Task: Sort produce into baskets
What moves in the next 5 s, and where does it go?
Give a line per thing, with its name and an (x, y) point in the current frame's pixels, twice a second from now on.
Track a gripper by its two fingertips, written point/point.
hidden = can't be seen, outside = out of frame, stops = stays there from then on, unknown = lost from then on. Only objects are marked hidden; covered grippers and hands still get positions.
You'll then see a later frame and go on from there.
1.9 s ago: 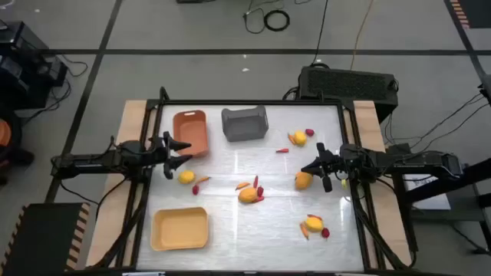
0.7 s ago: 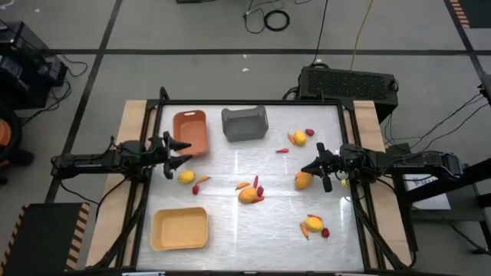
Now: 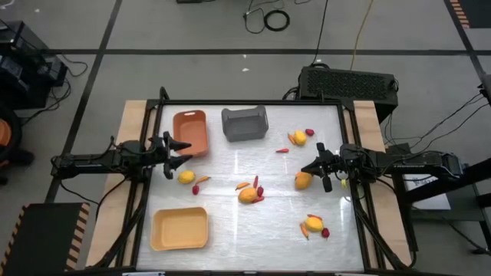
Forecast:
robot's left gripper: (192, 146)/(193, 156) (192, 146)/(193, 156) (192, 146)/(193, 156) (192, 146)/(193, 156) (190, 141)/(191, 150) (192, 135)/(195, 142) (208, 133)/(212, 143) (214, 145)/(216, 156) (217, 148)/(219, 162) stops
robot's right gripper: (301, 170)/(301, 170) (301, 170)/(301, 170) (301, 170)/(301, 170) (300, 169)/(300, 169) (300, 165)/(300, 165) (299, 161)/(299, 159) (301, 168)/(299, 158) (307, 183)/(303, 169) (308, 189)/(303, 173) stops

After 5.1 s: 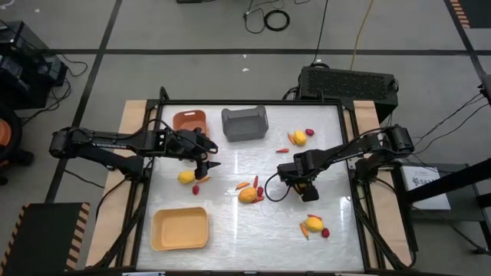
orange mango: (302, 180) hidden hidden (252, 114) hidden (243, 128) stops
yellow lemon: (300, 138) (300, 138) (300, 138) (300, 138) (300, 138) (300, 138) (300, 138) (300, 138) (300, 137) hidden (257, 113)
robot's left gripper: (218, 148)/(220, 163) (204, 146)/(208, 160) (190, 143)/(196, 156) (183, 139)/(191, 149) (186, 138)/(194, 148) (186, 138)/(194, 148) (186, 138)/(194, 148) stops
robot's right gripper: (305, 189)/(302, 175) (285, 179)/(282, 167) (250, 125)/(254, 115) (245, 122)/(252, 115) (248, 121)/(258, 113) (259, 126)/(271, 116) (285, 131)/(298, 121) (292, 140)/(305, 134) (293, 142)/(304, 137) (293, 137)/(300, 134) (258, 113)/(265, 110)

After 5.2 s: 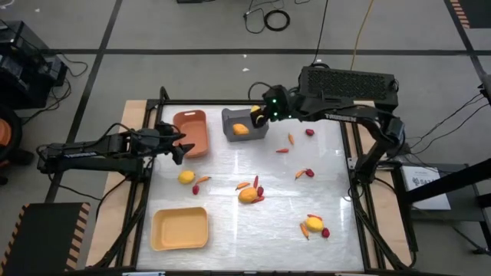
yellow lemon: (186, 177) (186, 177) (186, 177) (186, 177) (186, 177) (186, 177) (189, 176) (192, 175) (203, 164) (227, 138) (240, 119)
robot's left gripper: (186, 135)/(195, 144) (187, 137)/(195, 146) (187, 137)/(195, 146) (190, 142)/(195, 154) (190, 156)/(193, 169) (188, 165)/(193, 178) (184, 169)/(188, 182) (184, 171)/(187, 181) (202, 167)/(204, 177) (232, 127)/(235, 136) (240, 118)/(244, 126)
robot's right gripper: (252, 116)/(259, 114) (250, 118)/(259, 114) (246, 127)/(254, 122) (231, 150)/(235, 140) (216, 172)/(217, 159) (217, 171)/(219, 159) (221, 174)/(222, 160) (228, 174)/(229, 161) (236, 161)/(238, 148) (256, 157)/(261, 146) (262, 154)/(269, 144)

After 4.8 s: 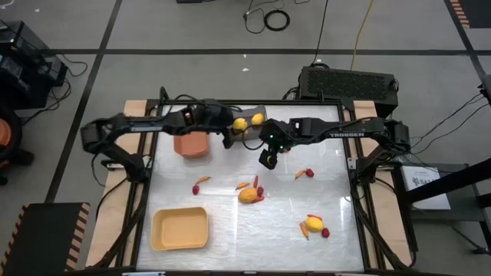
yellow lemon: (239, 124) (240, 114) (234, 115) (232, 118) stops
robot's left gripper: (239, 122)/(242, 130) (237, 111)/(242, 118) (230, 115)/(237, 123) (227, 108)/(235, 117) (208, 105)/(217, 115) (206, 110)/(214, 121) (209, 110)/(216, 122) (210, 110)/(217, 122) (210, 110)/(217, 122) (210, 109)/(218, 121) (200, 120)/(206, 132)
robot's right gripper: (261, 155)/(267, 144) (262, 154)/(269, 144) (262, 153)/(268, 142) (261, 158)/(268, 149) (284, 192)/(294, 185) (307, 225)/(315, 213) (312, 235)/(316, 221) (318, 233)/(321, 219) (315, 232)/(318, 219) (312, 231)/(314, 221) (286, 196)/(287, 186)

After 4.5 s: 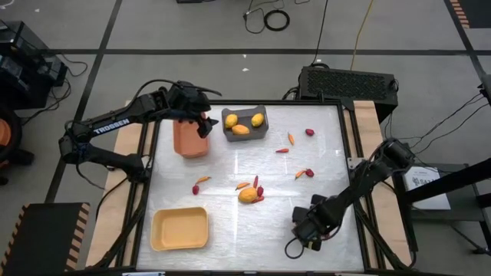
yellow lemon: hidden hidden (252, 112) (249, 109) (245, 120) stops
robot's left gripper: (210, 110)/(217, 122) (199, 120)/(205, 133) (188, 136)/(194, 146) (197, 133)/(202, 141) (196, 131)/(202, 139) (195, 132)/(201, 141) (196, 139)/(199, 152) (197, 144)/(197, 159) (198, 147)/(196, 162) stops
robot's right gripper: (311, 230)/(313, 220) (283, 193)/(284, 182) (253, 128)/(256, 119) (248, 116)/(252, 109) (248, 117)/(254, 107) (246, 138)/(250, 127) (251, 191)/(248, 177) (245, 206)/(244, 191) (244, 202)/(244, 187) stops

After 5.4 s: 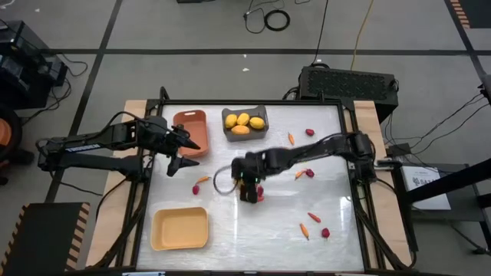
orange mango: (246, 180) (245, 124) hidden (252, 126) stops
robot's left gripper: (200, 149)/(199, 163) (199, 142)/(201, 155) (195, 133)/(202, 143) (196, 131)/(203, 140) (199, 133)/(205, 143) (219, 150)/(220, 163) (237, 172)/(236, 186) (257, 183)/(259, 197) (255, 196)/(257, 211) (254, 197)/(256, 209) (253, 200)/(253, 204)
robot's right gripper: (241, 188)/(243, 176) (241, 133)/(246, 123) (249, 119)/(255, 108) (251, 122)/(257, 110) (257, 139)/(264, 127) (257, 151)/(268, 140) (274, 175)/(281, 162) (303, 176)/(305, 167) (304, 184)/(305, 178) (301, 184)/(303, 179) (297, 183)/(299, 178)

